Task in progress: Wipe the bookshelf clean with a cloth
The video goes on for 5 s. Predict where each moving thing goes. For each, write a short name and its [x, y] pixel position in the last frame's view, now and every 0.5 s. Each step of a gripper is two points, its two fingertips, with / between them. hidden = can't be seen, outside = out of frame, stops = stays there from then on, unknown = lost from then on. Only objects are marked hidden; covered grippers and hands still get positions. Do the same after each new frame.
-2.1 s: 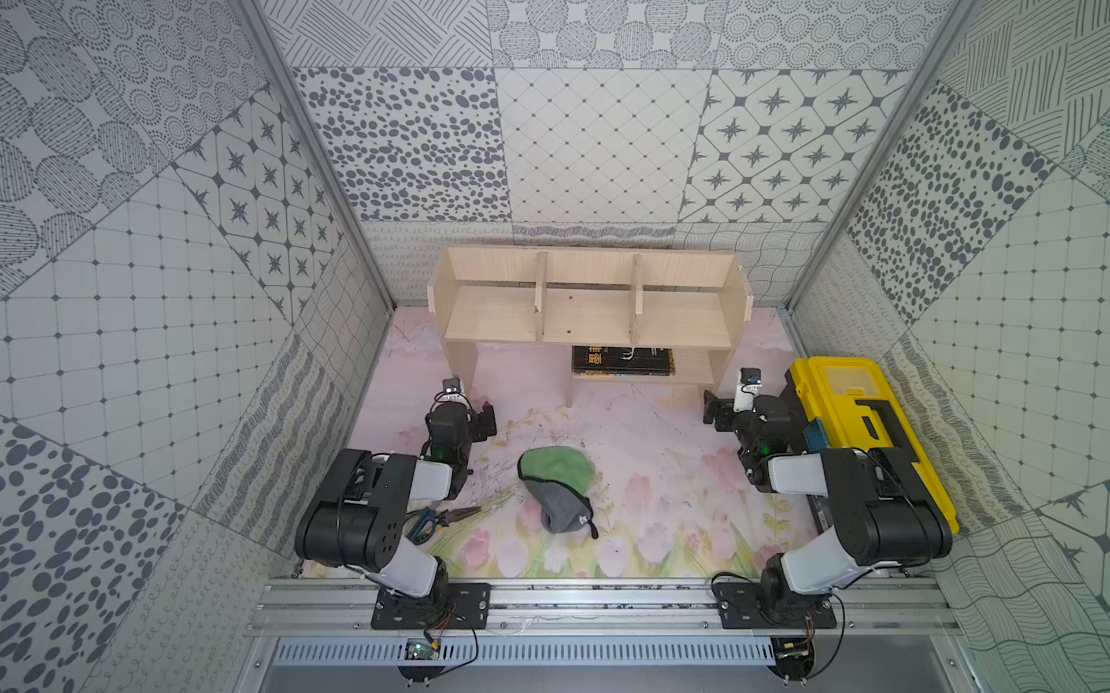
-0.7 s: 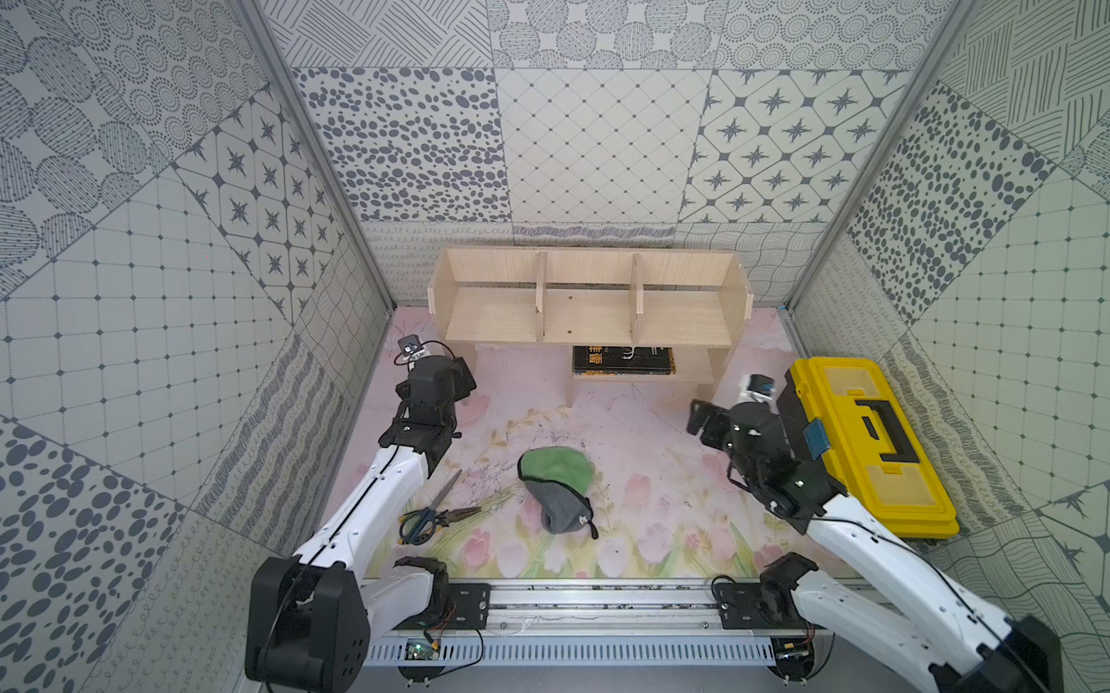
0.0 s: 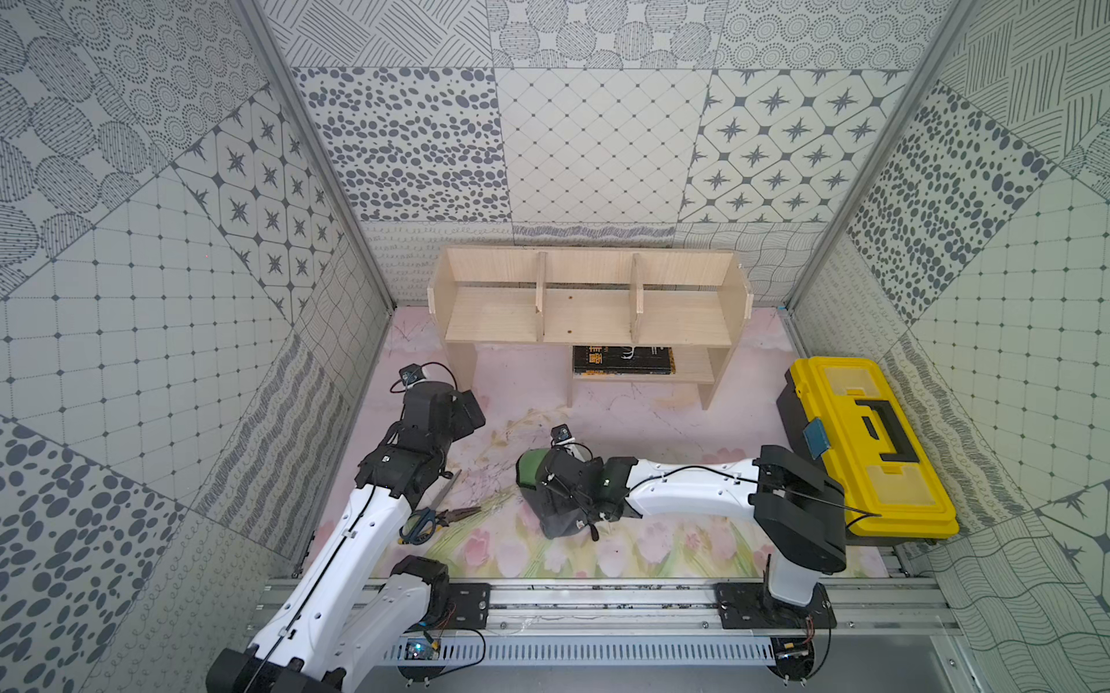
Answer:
green and grey cloth: [555, 490] [557, 492] [582, 453] [584, 380] [579, 374] [577, 370] [583, 377] [588, 384] [643, 387] [707, 375] [647, 359]
robot's left gripper: [425, 416]/[469, 398] [432, 420]/[475, 403] [407, 352]/[452, 331] [438, 333]/[464, 323] [447, 323]/[450, 322] stops
robot's right gripper: [545, 489]/[584, 473] [548, 503]/[554, 500] [587, 455]/[592, 454] [583, 378]/[587, 378] [580, 399]/[585, 399] [577, 376]/[581, 376] [608, 389]/[612, 390] [655, 389]/[659, 390] [622, 388]/[626, 388] [737, 363]/[741, 365] [635, 351]/[639, 351]

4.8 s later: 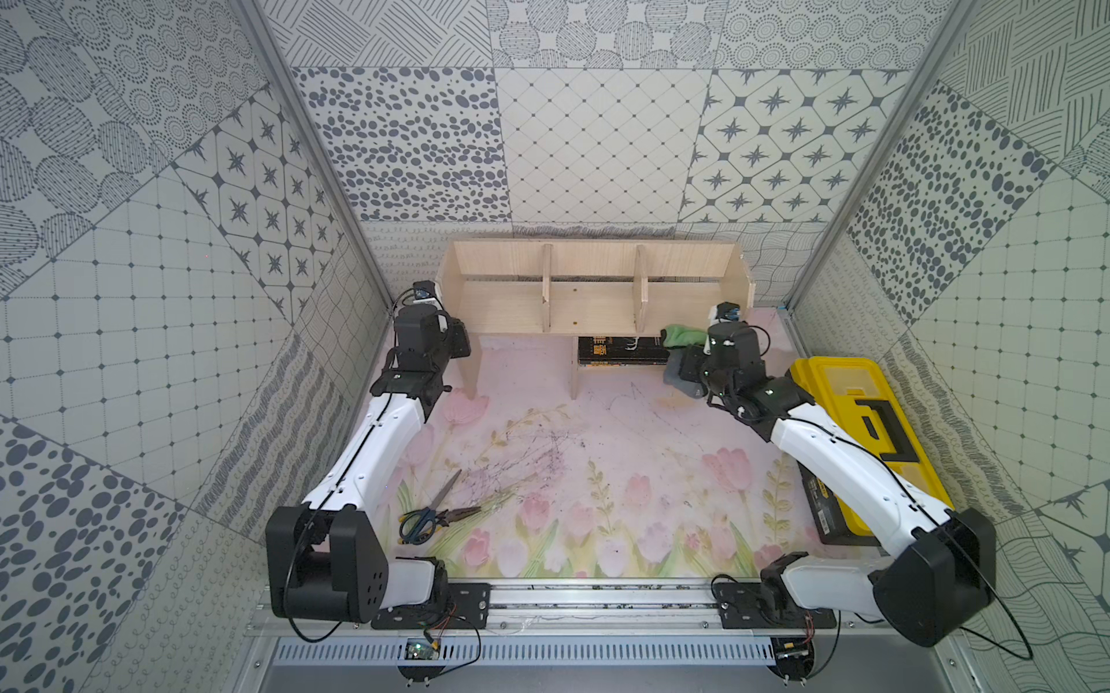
green and grey cloth: [687, 360] [588, 357] [674, 377] [725, 390] [725, 391] [724, 394] [719, 422] [722, 420] [697, 370] [606, 360] [592, 356]
robot's right gripper: [687, 350]/[692, 351] [591, 350]/[595, 350] [728, 348]/[732, 350] [732, 389]/[736, 391] [739, 361]/[743, 363] [726, 378]/[743, 387] [705, 408]/[744, 424] [730, 435]/[730, 435] [711, 348]/[712, 348] [578, 347]/[578, 346] [590, 349]/[591, 348]

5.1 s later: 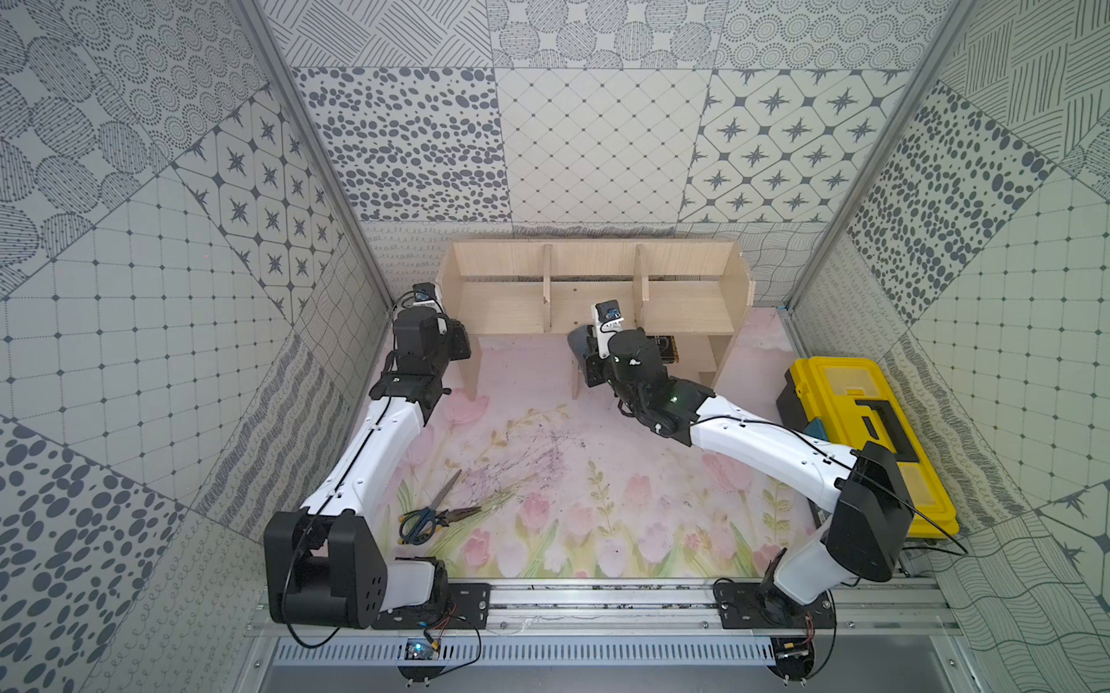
green and grey cloth: [588, 355] [472, 381] [465, 398] [465, 395] [480, 380] [522, 369] [554, 366] [543, 364] [554, 378] [561, 363] [598, 374]
robot's right gripper: [586, 340]/[587, 340] [468, 353]/[469, 352] [465, 391]/[466, 391] [462, 356]/[462, 356] [469, 388]/[469, 387] [540, 336]/[541, 336] [555, 371]/[556, 371] [543, 336]/[544, 336] [561, 377]/[561, 377] [565, 350]/[565, 350] [598, 380]/[598, 380]

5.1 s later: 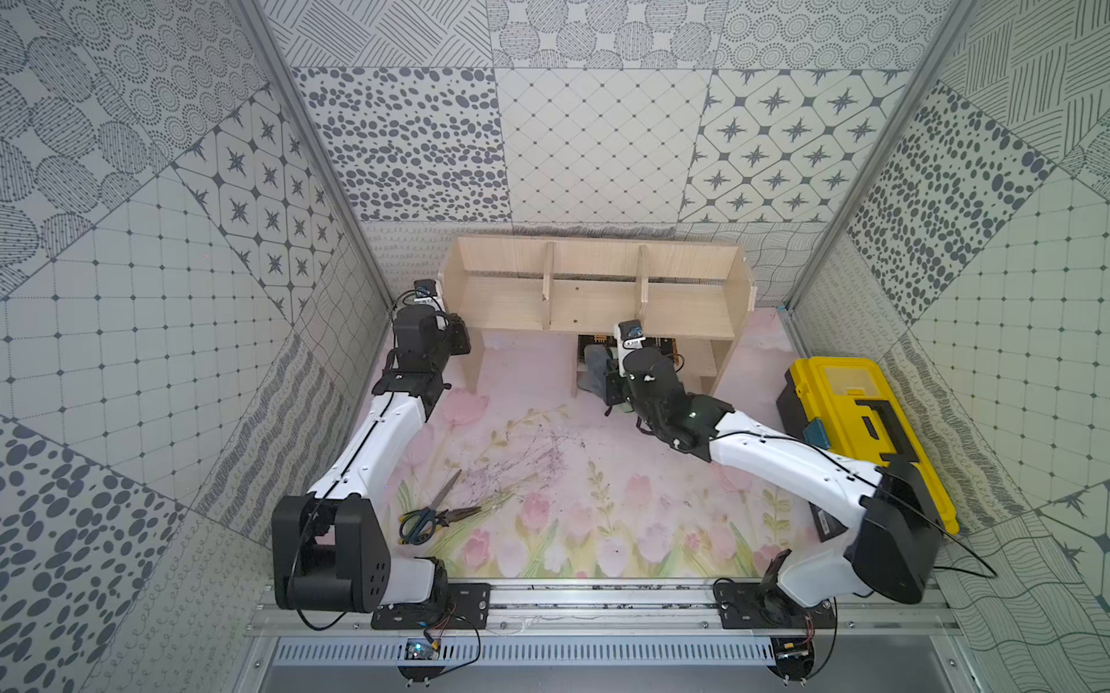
green and grey cloth: [605, 376] [661, 310] [696, 286] [702, 284] [692, 295] [683, 310] [677, 315] [672, 303] [668, 285] [678, 299] [686, 284]
robot's right gripper: [611, 360]/[611, 360] [719, 240]/[720, 241] [655, 306]/[679, 307] [673, 287]/[724, 282] [696, 305]/[713, 301] [673, 309]/[673, 309] [683, 312]/[718, 314] [675, 299]/[676, 299] [661, 248]/[663, 248] [682, 313]/[684, 313] [730, 261]/[732, 262]

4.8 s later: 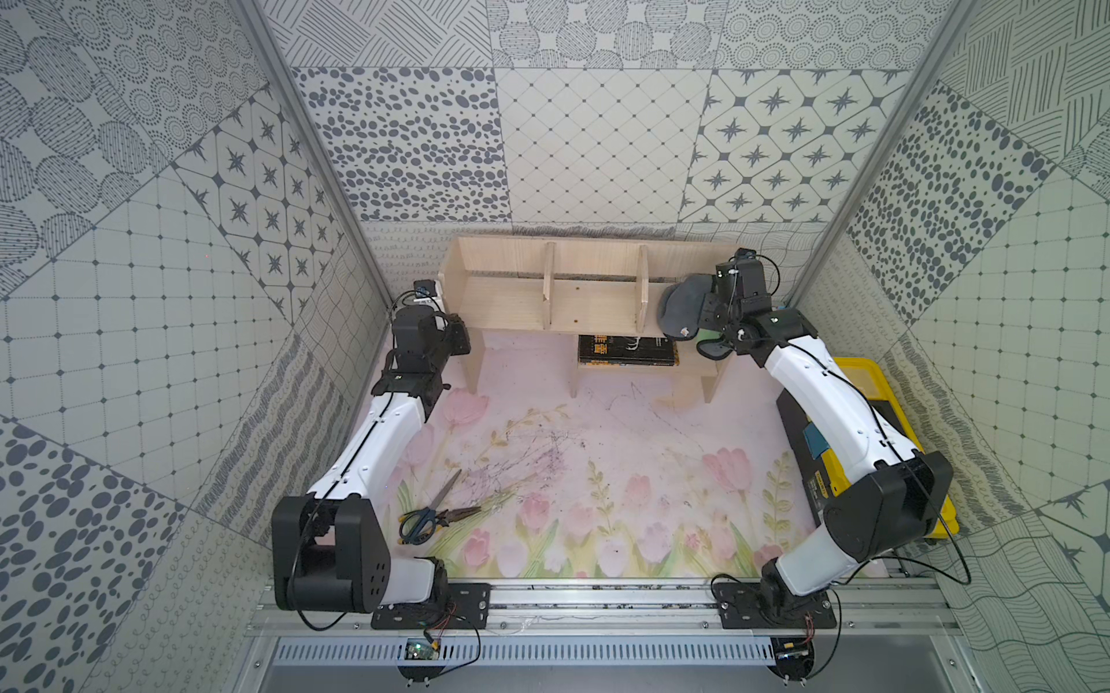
green and grey cloth: [694, 314] [678, 249] [680, 249] [690, 298] [685, 290] [671, 281] [686, 297] [689, 271] [677, 267] [678, 304] [680, 299]
robot's right gripper: [721, 306]/[723, 306] [686, 235]/[688, 235] [710, 234]/[712, 234] [721, 291]/[723, 291] [722, 294]/[723, 294] [660, 243]/[661, 243] [703, 316]/[705, 316] [732, 247]/[734, 247] [690, 274]/[691, 275] [700, 316]/[702, 316] [685, 290]/[687, 290]

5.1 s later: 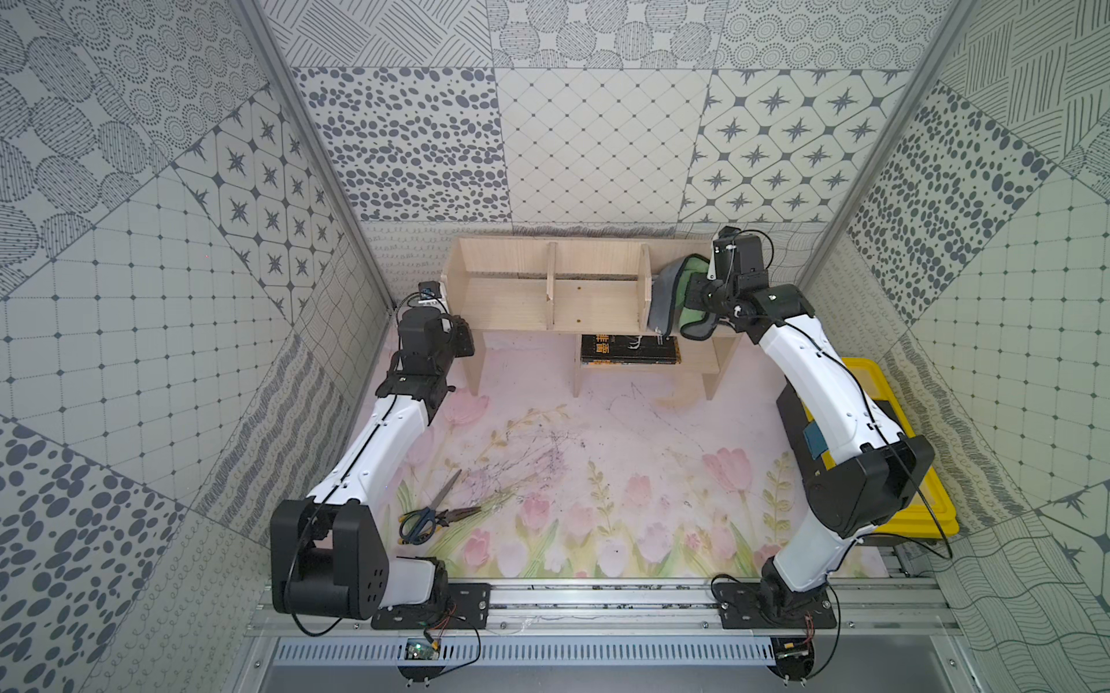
green and grey cloth: [680, 296] [708, 317] [653, 333] [617, 362] [593, 378] [583, 359] [609, 289] [612, 286] [611, 298] [611, 305] [612, 312]
robot's left gripper: [455, 320]/[460, 320] [454, 325]/[475, 323] [470, 290]/[505, 290] [584, 339]/[609, 373] [596, 358]/[597, 360] [578, 335]/[582, 338] [607, 257]/[612, 259] [611, 255]/[625, 259] [588, 271]/[617, 278] [606, 290]/[609, 291] [598, 264]/[602, 264]
robot's right gripper: [700, 287]/[702, 288] [724, 303]/[726, 303] [665, 317]/[667, 317] [616, 338]/[616, 338] [595, 368]/[595, 367] [658, 316]/[684, 317] [742, 254]/[782, 265] [737, 288]/[758, 294] stops

